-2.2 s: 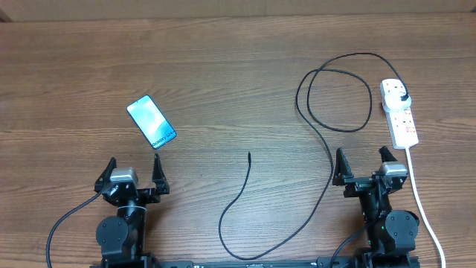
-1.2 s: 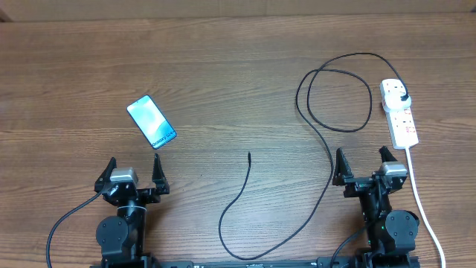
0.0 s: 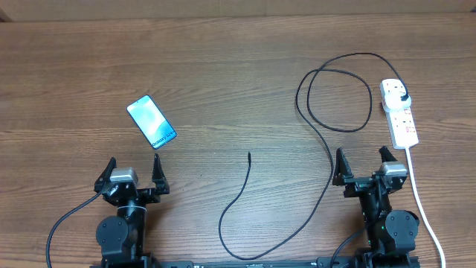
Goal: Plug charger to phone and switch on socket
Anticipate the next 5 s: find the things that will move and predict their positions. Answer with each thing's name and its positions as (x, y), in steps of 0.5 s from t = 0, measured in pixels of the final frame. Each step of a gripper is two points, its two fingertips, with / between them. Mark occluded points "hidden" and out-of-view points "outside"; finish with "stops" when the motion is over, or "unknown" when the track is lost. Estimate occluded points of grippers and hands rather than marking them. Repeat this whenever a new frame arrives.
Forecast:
robot's left gripper: (116, 160)/(156, 156) (116, 160)/(155, 156) (115, 159)/(156, 155) (116, 161)/(157, 157) (108, 162)/(150, 157) (105, 148)/(148, 142) (111, 127)/(151, 122) (134, 122)/(169, 118) (123, 126)/(157, 108) (130, 135)/(161, 115) (134, 133)/(163, 113)

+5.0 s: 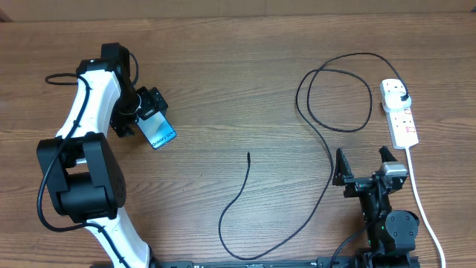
robot's left gripper: (134, 133)/(163, 113) (132, 125)/(159, 104) (131, 121)/(157, 99) (137, 131)/(162, 111) (137, 131)/(162, 111) (137, 133)/(162, 112) (136, 136)/(161, 115) (133, 138)/(159, 118) (133, 137)/(158, 115) stops

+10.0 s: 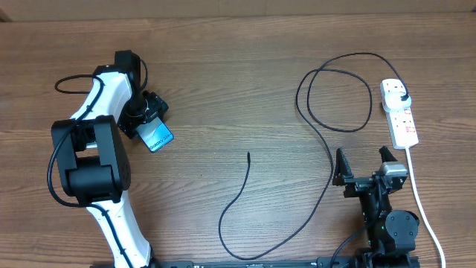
blue-screen smartphone: (149, 126) (149, 126) (149, 126) (149, 126) (149, 126) (149, 126) (149, 125) (148, 120) (152, 109) (166, 100) (180, 91)
robot's left gripper: (139, 135)/(160, 117) (139, 135)/(160, 117) (139, 135)/(159, 118) (140, 134)/(159, 118) (140, 134)/(159, 118) (140, 134)/(159, 118) (140, 134)/(159, 118) (137, 122)/(156, 106) (138, 118)/(157, 101) (158, 107)/(173, 88) (180, 99)/(190, 76)

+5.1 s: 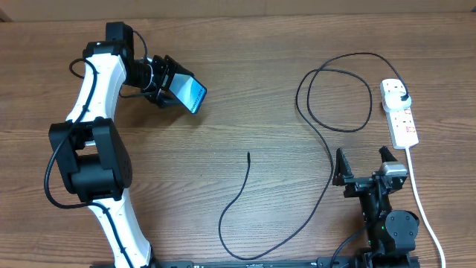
blue-screen smartphone: (183, 89) (191, 85) (199, 78) (202, 74) (204, 72) stops
robot's left gripper: (181, 98)/(191, 75) (190, 94)/(198, 69) (199, 88)/(202, 62) (202, 84)/(203, 57) (204, 82)/(203, 54) stops
robot's right gripper: (341, 150)/(381, 148) (341, 150)/(381, 148) (341, 150)/(381, 148) (341, 150)/(381, 148) (341, 150)/(381, 148) (341, 150)/(381, 148) (341, 150)/(381, 148) (341, 150)/(381, 148) (341, 150)/(381, 148) (332, 153)/(370, 146) (333, 153)/(371, 146)

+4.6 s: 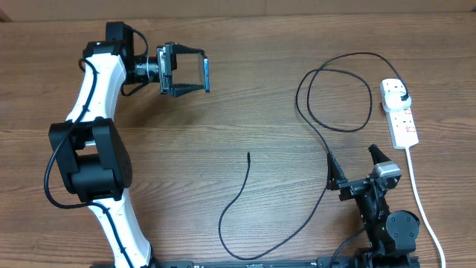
blue-screen smartphone: (205, 71) (205, 71) (206, 72) (205, 73) (204, 75) (200, 78) (202, 82) (204, 86) (206, 89) (222, 90) (231, 91)
robot's left gripper: (204, 82)/(203, 52) (204, 82)/(203, 52) (205, 82)/(204, 53) (205, 82)/(204, 53) (205, 84)/(204, 55) (201, 89)/(202, 61) (204, 94)/(208, 67) (206, 97)/(211, 71) (209, 102)/(214, 76) (224, 101)/(229, 76) (232, 103)/(238, 77)
robot's right gripper: (331, 154)/(370, 146) (335, 150)/(375, 144) (332, 120)/(371, 113) (308, 98)/(340, 91) (295, 93)/(321, 80) (295, 73)/(313, 80) (291, 74)/(305, 91) (266, 82)/(282, 95) (257, 86)/(274, 98) (244, 95)/(265, 103) (239, 99)/(262, 107)

